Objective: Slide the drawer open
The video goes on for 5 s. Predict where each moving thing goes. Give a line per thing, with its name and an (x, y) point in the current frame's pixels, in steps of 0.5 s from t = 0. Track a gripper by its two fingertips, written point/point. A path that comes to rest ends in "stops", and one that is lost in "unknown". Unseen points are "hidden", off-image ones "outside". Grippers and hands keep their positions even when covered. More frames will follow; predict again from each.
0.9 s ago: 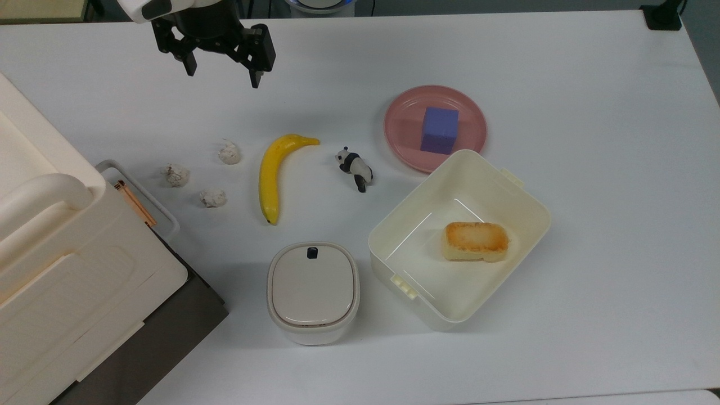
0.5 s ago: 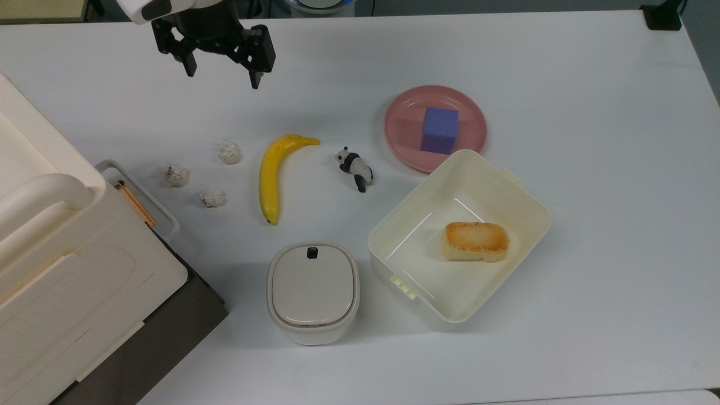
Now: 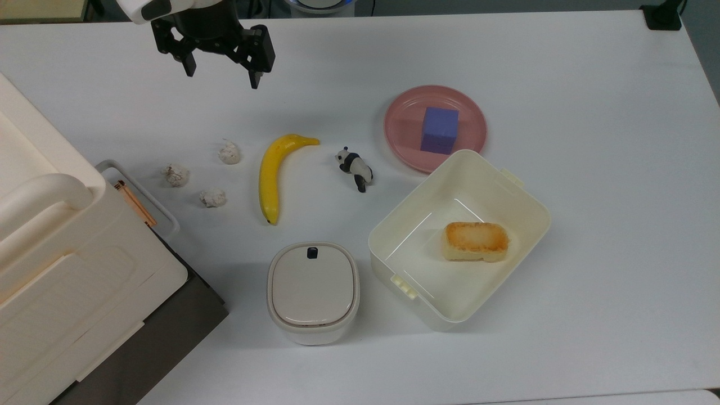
wooden drawer with white handle: (88, 237) (88, 237) (88, 237) (88, 237) (88, 237) (88, 237) (94, 233) (116, 218) (152, 193) (161, 187) (161, 187)
gripper: (195, 73)/(253, 84) (187, 72)/(245, 84) (188, 74)/(245, 85) (186, 117)/(245, 122) (170, 166)/(228, 151) (144, 192)/(202, 176) (150, 207)/(205, 190) (177, 191)/(228, 171) (224, 161)/(270, 138) (241, 124)/(291, 102) (195, 74)/(255, 77)

